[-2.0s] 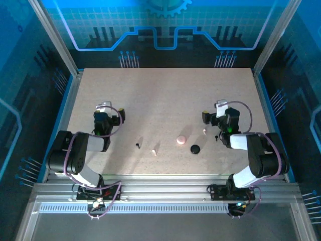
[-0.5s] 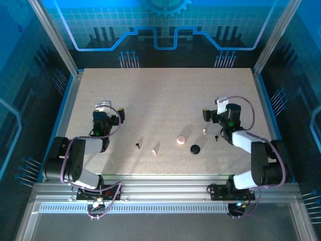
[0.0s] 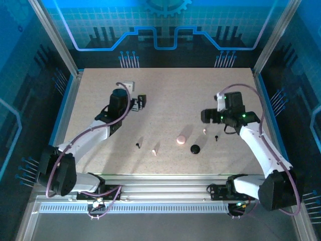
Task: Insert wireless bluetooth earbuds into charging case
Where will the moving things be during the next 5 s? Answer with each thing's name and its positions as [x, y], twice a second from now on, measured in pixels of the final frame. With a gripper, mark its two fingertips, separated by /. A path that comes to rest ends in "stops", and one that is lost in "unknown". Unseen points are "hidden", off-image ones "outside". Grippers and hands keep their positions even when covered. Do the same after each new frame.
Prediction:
robot's left gripper: [127, 93]/[142, 95] [137, 117]/[151, 118] [137, 118]/[150, 119] [136, 119]/[149, 120] [136, 119]/[149, 120] [142, 121]/[153, 123] [160, 129]/[165, 137] [169, 128]/[174, 139] [172, 127]/[177, 137] [173, 125]/[178, 134] [173, 126]/[177, 132]
robot's right gripper: [204, 114]/[221, 114] [196, 147]/[209, 147] [191, 147]/[204, 146] [190, 148]/[203, 147] [191, 150]/[201, 149] [190, 143]/[198, 143] [183, 130]/[190, 131] [181, 125]/[186, 128] [177, 125]/[182, 128] [175, 126]/[180, 129] [172, 127]/[177, 130]

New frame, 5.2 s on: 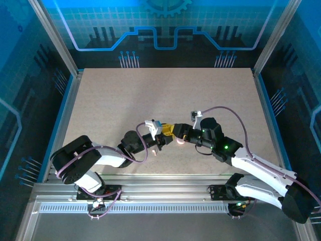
black round charging case: hidden [175, 134] [174, 138] [173, 144] [173, 146] [172, 147] [169, 149] [168, 148] stops
robot's left gripper: [174, 127]/[176, 131] [174, 129]/[175, 132] [174, 137]/[174, 142] [173, 141]/[173, 146] [172, 141]/[173, 150] [167, 141]/[168, 153] [167, 145]/[167, 154] [167, 144]/[167, 154] [167, 146]/[167, 153] [166, 146]/[166, 150] [166, 145]/[166, 150]
robot's right gripper: [172, 126]/[178, 129] [181, 126]/[191, 121] [181, 148]/[186, 134] [176, 150]/[177, 140] [176, 147]/[176, 143] [176, 147]/[175, 144] [173, 148]/[173, 145] [171, 147]/[171, 145] [170, 148]/[170, 146] [170, 150]/[170, 141] [169, 149]/[168, 139]

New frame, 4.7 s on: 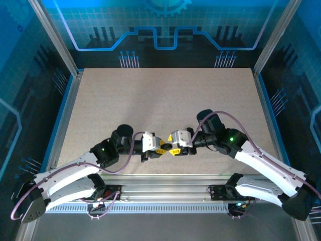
black round charging case: [167, 147] [166, 146] [166, 145] [160, 141] [144, 131] [128, 122] [119, 119] [114, 120] [110, 121] stops
robot's left gripper: [166, 145]/[166, 150] [166, 146]/[166, 150] [166, 144]/[166, 148] [165, 145]/[166, 149] [161, 138]/[162, 141] [133, 120]/[135, 121] [115, 122]/[118, 122] [112, 122]/[114, 122] stops
robot's right gripper: [170, 149]/[169, 139] [168, 149]/[168, 139] [168, 145]/[168, 135] [170, 139]/[171, 129] [173, 136]/[176, 125] [165, 129]/[171, 123] [144, 133]/[150, 130] [135, 141]/[141, 138] [134, 141]/[140, 138] [134, 142]/[140, 139] [134, 145]/[139, 142]

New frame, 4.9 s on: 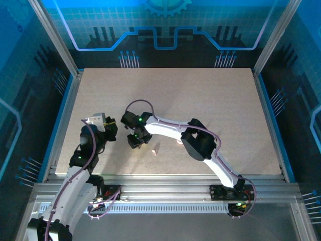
black round charging case: [110, 121] [110, 121] [117, 122] [123, 122] [133, 124] [157, 127] [164, 127] [166, 126] stops
robot's left gripper: [111, 123]/[114, 123] [111, 123]/[114, 123] [111, 123]/[113, 123] [114, 124]/[117, 124] [136, 127]/[138, 127] [159, 129]/[160, 131] [168, 129]/[169, 131] [169, 127]/[170, 129] stops
robot's right gripper: [134, 145]/[139, 142] [135, 144]/[139, 142] [138, 144]/[140, 143] [143, 142]/[145, 141] [161, 130]/[164, 130] [175, 123]/[178, 122] [174, 120]/[177, 119] [170, 120]/[173, 119] stops

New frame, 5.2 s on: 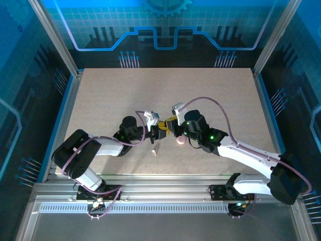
black round charging case: [168, 125] [168, 125] [167, 125] [166, 129] [165, 133] stops
robot's left gripper: [170, 126]/[171, 128] [170, 126]/[171, 128] [170, 126]/[171, 129] [167, 132]/[168, 135] [165, 134]/[166, 137] stops
robot's right gripper: [169, 119]/[171, 118] [167, 121]/[171, 119] [164, 123]/[171, 118] [171, 121]/[178, 117] [173, 130]/[178, 128] [166, 131]/[171, 130] [165, 134]/[169, 133] [164, 133]/[169, 133] [164, 133]/[168, 132] [163, 132]/[167, 132] [171, 131]/[175, 130]

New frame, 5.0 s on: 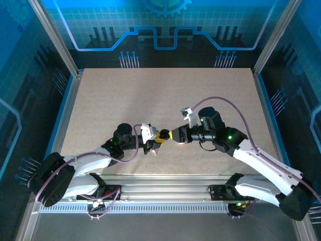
black round charging case: [165, 135] [164, 137] [164, 138] [165, 138] [166, 137] [165, 137] [170, 136] [176, 135] [181, 135] [184, 132] [185, 130]
black earbud: [166, 136] [165, 139] [165, 139] [166, 140] [166, 139] [166, 138] [170, 138] [176, 137] [182, 136] [184, 134] [186, 131]
robot's left gripper: [165, 136]/[165, 139] [164, 139]/[165, 142] [164, 140]/[165, 142] [165, 140]/[166, 143] [165, 139]/[166, 142] [165, 139]/[166, 141] [165, 138]/[166, 141] [169, 139]/[170, 142] [181, 135]/[182, 138] [184, 135]/[186, 137] [186, 132]/[187, 134]
robot's right gripper: [170, 131]/[175, 130] [195, 132]/[202, 132] [213, 133]/[220, 134] [215, 135]/[221, 136] [215, 135]/[220, 136] [215, 137]/[220, 137] [216, 137]/[219, 137] [215, 133]/[218, 133] [212, 131]/[214, 132] [201, 125]/[203, 126] [192, 124]/[194, 124]

